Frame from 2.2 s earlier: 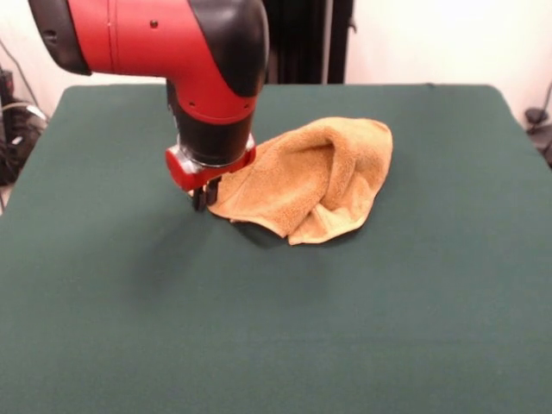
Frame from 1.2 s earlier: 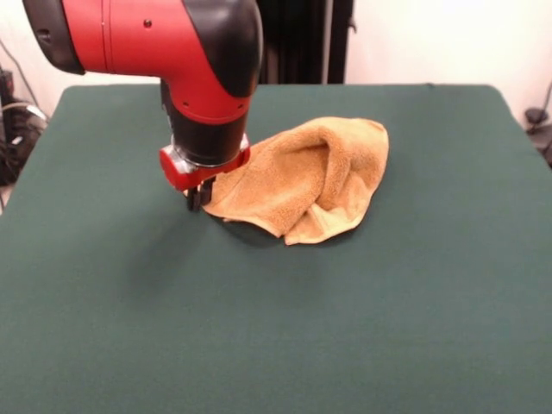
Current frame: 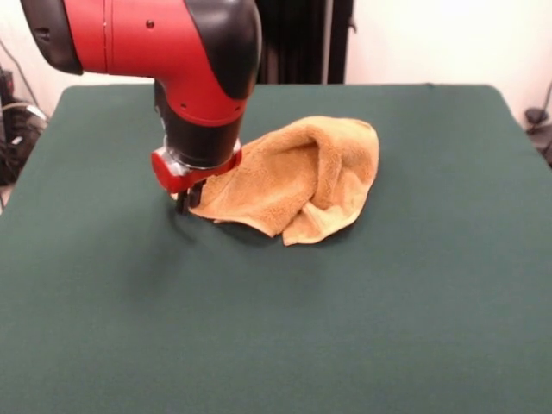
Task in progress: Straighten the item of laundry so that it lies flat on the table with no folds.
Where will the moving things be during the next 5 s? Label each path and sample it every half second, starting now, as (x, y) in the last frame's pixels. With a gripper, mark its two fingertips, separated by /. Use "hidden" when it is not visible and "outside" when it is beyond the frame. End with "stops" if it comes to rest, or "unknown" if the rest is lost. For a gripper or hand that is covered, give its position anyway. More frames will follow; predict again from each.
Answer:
orange towel: (286, 179) (226, 175) (138, 188) (122, 190) stops
gripper: (193, 207)/(193, 207) (119, 218)/(119, 218) outside outside (12, 181)/(12, 181) (49, 152)/(49, 152) (81, 163)/(81, 163) (115, 190)/(115, 190) (130, 195)/(130, 195) (179, 212)/(179, 212) (235, 228)/(235, 228)

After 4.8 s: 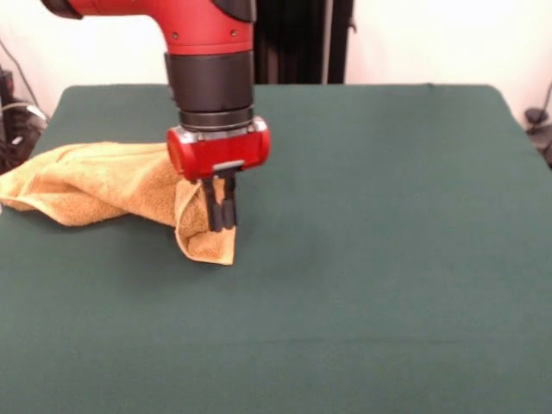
orange towel: (125, 192) (125, 192) (125, 192) (125, 193) (126, 195) (126, 195) (126, 197) (126, 199) (126, 202) (125, 204) (123, 206)
gripper: (219, 225)/(219, 225) (236, 228)/(236, 228) (219, 230)/(219, 230) (221, 243)/(221, 243) (221, 250)/(221, 250) (220, 251)/(198, 255) (221, 252)/(190, 257) (220, 256)/(187, 262) (218, 261)/(184, 270) (209, 266)/(185, 273) (194, 275)/(194, 275)

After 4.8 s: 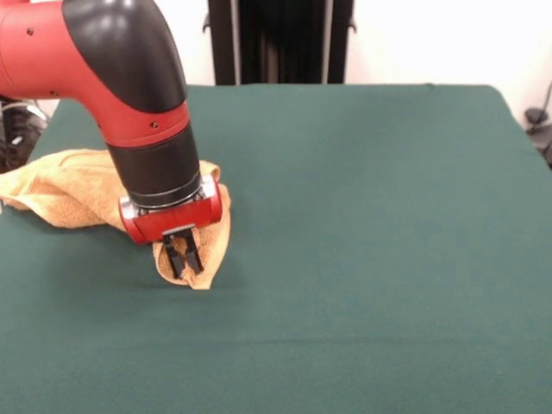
orange towel: (123, 206) (123, 206) (124, 208) (145, 216) (183, 226) (223, 236) (252, 239) (282, 234) (345, 228) (366, 205) (361, 237)
gripper: (194, 274)/(194, 274) (194, 275)/(194, 275) (198, 275)/(198, 275) (244, 280)/(244, 280) (308, 263)/(308, 263) (355, 228)/(355, 228) (365, 171)/(365, 171) (391, 147)/(391, 147) (461, 102)/(461, 102) outside (398, 61)/(398, 61)

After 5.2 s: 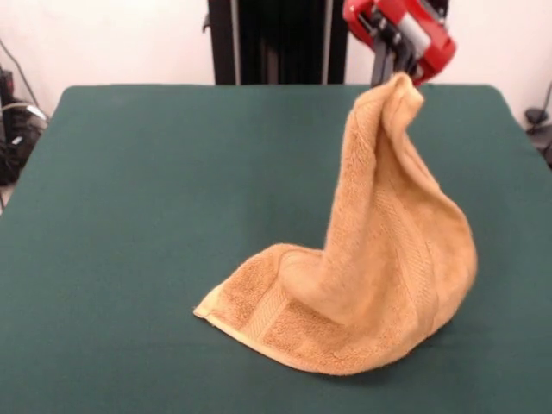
orange towel: (358, 257) (369, 267) (381, 273) (376, 281) (368, 288) (365, 289) (363, 286) (367, 283) (374, 273) (374, 263) (373, 254)
gripper: (391, 103)/(391, 103) (419, 128)/(419, 128) (448, 130)/(448, 130) (422, 158)/(422, 158) (412, 191)/(412, 191) (426, 211)/(426, 211) (435, 222)/(435, 222) (455, 221)/(455, 221) (456, 191)/(456, 191) (451, 181)/(451, 181) (443, 165)/(443, 165)

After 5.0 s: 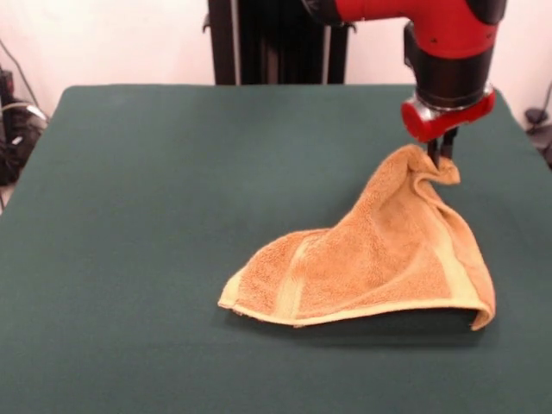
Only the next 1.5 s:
orange towel: (373, 254) (379, 240) stops
gripper: (442, 167)/(442, 167) (446, 139)/(446, 139) (449, 135)/(449, 135) (467, 120)/(439, 134)

